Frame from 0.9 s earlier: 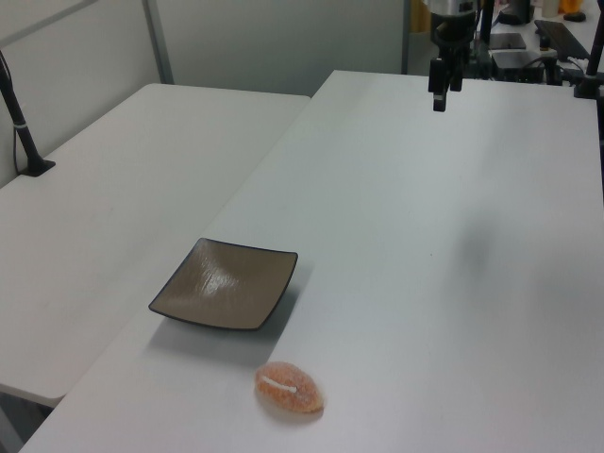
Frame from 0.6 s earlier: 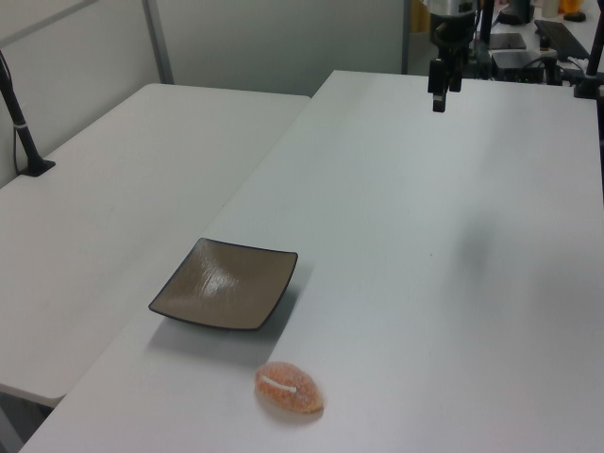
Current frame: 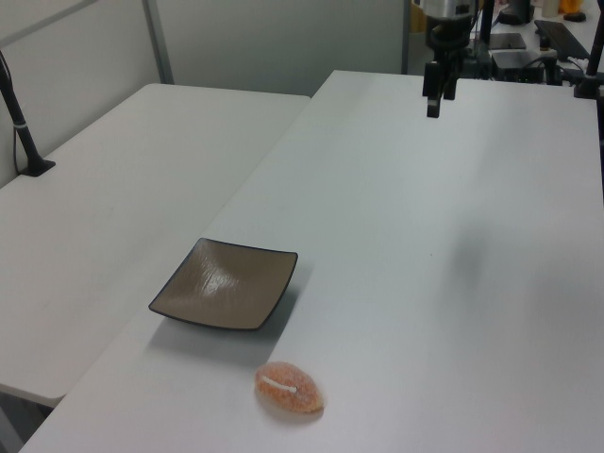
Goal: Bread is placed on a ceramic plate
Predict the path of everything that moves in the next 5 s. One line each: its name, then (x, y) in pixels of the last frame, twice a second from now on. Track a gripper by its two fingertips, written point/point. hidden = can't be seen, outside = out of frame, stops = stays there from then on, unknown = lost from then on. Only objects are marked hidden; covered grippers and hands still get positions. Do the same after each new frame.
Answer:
small oval bread roll: (289, 388) (289, 388) (289, 388) (289, 388) (289, 388) (289, 388) (287, 385) (275, 367) (258, 327) (245, 278) (241, 262)
gripper: (448, 101)/(434, 117) (413, 139)/(393, 158) (352, 221)/(322, 238) (326, 288)/(298, 310) (304, 333)/(279, 360) (302, 358)/(279, 391) (293, 380)/(282, 396) (280, 367)/(272, 378) (264, 330)/(255, 340) (248, 275)/(238, 282) (245, 254)/(233, 261)

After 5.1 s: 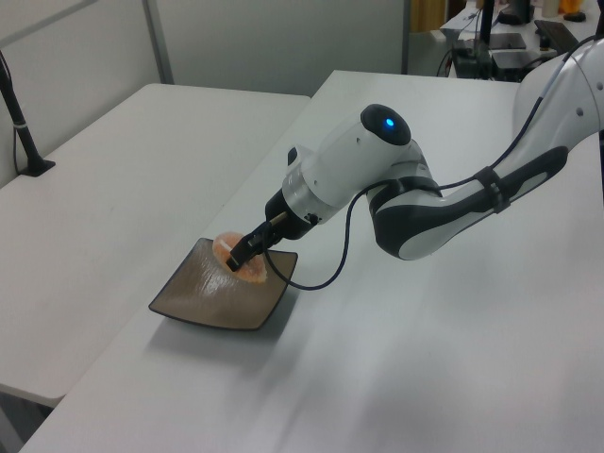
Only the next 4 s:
small oval bread roll: (240, 258) (245, 271) (248, 291) (247, 294) stops
gripper: (249, 254)/(233, 264) (257, 266)/(236, 280) (259, 266)/(236, 282) (262, 264)/(234, 283) (262, 231)/(230, 249) (327, 207)/(304, 236) (400, 159)/(389, 188) (446, 84)/(431, 103) (450, 83)/(434, 100)

